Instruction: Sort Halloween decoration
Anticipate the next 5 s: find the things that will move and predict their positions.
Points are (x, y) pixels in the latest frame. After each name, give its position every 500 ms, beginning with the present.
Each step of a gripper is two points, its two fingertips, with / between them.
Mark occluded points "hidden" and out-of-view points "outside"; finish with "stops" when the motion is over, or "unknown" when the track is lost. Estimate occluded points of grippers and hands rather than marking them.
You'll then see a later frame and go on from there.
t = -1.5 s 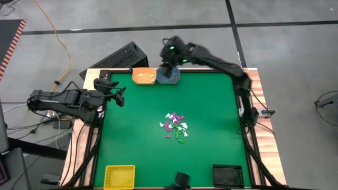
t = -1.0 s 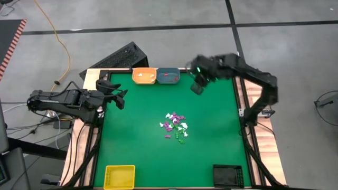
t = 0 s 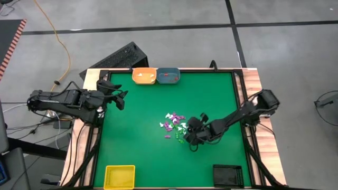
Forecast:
white ghost figure: (184, 125) (184, 124) (184, 123) (184, 122) (184, 121) (183, 121) (183, 119) (183, 118) (182, 118) hidden hidden
robot's right gripper: (185, 126)/(187, 122) (176, 132)/(178, 128) (181, 123)/(184, 120) (181, 123)/(184, 121) (182, 124)/(185, 122) (183, 122)/(185, 121) (184, 122)/(184, 122) (179, 123)/(180, 123) (180, 118)/(181, 117) (171, 114)/(172, 112) (180, 110)/(181, 109)

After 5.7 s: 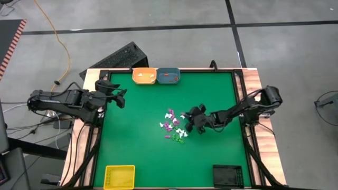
white ghost figure: (183, 117) (182, 117) (182, 117) (181, 116) (181, 115) (180, 112) (178, 110) (178, 110) (178, 111) (178, 111) (172, 106)
robot's right gripper: (183, 115)/(185, 113) (183, 118)/(186, 113) (181, 123)/(182, 119) (180, 122)/(182, 118) (184, 118)/(186, 114) (182, 110)/(184, 106) (178, 110)/(179, 104) (178, 112)/(178, 106) (179, 114)/(179, 110) (179, 113)/(179, 111) (171, 107)/(171, 105)

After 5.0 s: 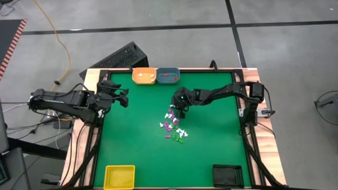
white ghost figure: (172, 106) (160, 91) (152, 82) (143, 73) (146, 77) (149, 80) stops
robot's left gripper: (122, 85)/(129, 89) (122, 85)/(128, 89) (117, 83)/(123, 87) (116, 82)/(122, 86) (116, 82)/(122, 86) (116, 82)/(122, 86) (117, 83)/(123, 88) (118, 84)/(124, 89) stops
robot's right gripper: (171, 107)/(171, 105) (159, 90)/(159, 88) (148, 76)/(148, 74) (143, 73)/(144, 72) (147, 71)/(149, 70) (146, 68)/(149, 64) (190, 75)/(192, 71) (201, 110)/(204, 107) (185, 131)/(188, 128) (184, 134)/(187, 131) (185, 134)/(188, 132)

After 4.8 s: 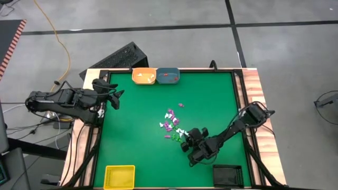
white ghost figure: (186, 133) (186, 133) (186, 133) (183, 127) (174, 109) (160, 89) (149, 76) (145, 73) (149, 73) hidden (152, 77)
robot's right gripper: (184, 134)/(188, 132) (186, 135)/(188, 134) (185, 135)/(186, 135) (183, 129)/(184, 129) (175, 107)/(175, 107) (162, 84)/(162, 83) (146, 77)/(147, 77) (143, 73)/(143, 73) (150, 73)/(152, 72) (146, 70)/(148, 68) (174, 71)/(177, 67)

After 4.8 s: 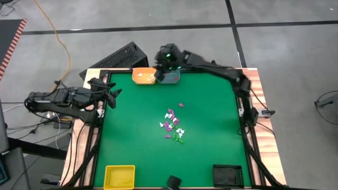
white ghost figure: (182, 131) (182, 131) (182, 131) (182, 131) (182, 131) (182, 131) (181, 131) (181, 129) (181, 124) (182, 119) (178, 105)
robot's left gripper: (117, 84)/(122, 89) (119, 87)/(123, 93) (121, 90)/(125, 96) (123, 91)/(125, 98) (123, 90)/(126, 96) (122, 88)/(125, 94) stops
robot's right gripper: (155, 66)/(157, 62) (191, 90)/(193, 86) (189, 123)/(192, 120) (180, 130)/(183, 128) (182, 130)/(185, 127) (183, 126)/(186, 124) (179, 133)/(181, 130) (183, 134)/(185, 133) (180, 134)/(181, 133) (182, 122)/(182, 122) (177, 105)/(177, 104)

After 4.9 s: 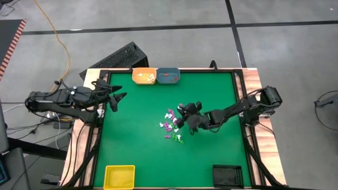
white ghost figure: (179, 108) (173, 87) (164, 78) (148, 75) (147, 74) hidden hidden (151, 75) stops
robot's left gripper: (123, 87)/(127, 93) (123, 87)/(127, 92) (122, 85)/(126, 90) (123, 86)/(127, 92) (123, 86)/(127, 92) (123, 86)/(127, 91) (123, 86)/(127, 92) (124, 90)/(128, 96) (125, 92)/(128, 99) stops
robot's right gripper: (178, 107)/(179, 106) (172, 86)/(173, 86) (166, 77)/(166, 77) (147, 75)/(148, 74) (147, 73)/(148, 72) (149, 72)/(151, 70) (158, 79)/(160, 76) (185, 104)/(187, 100) (179, 132)/(182, 129) (180, 139)/(183, 136) (182, 130)/(185, 129)

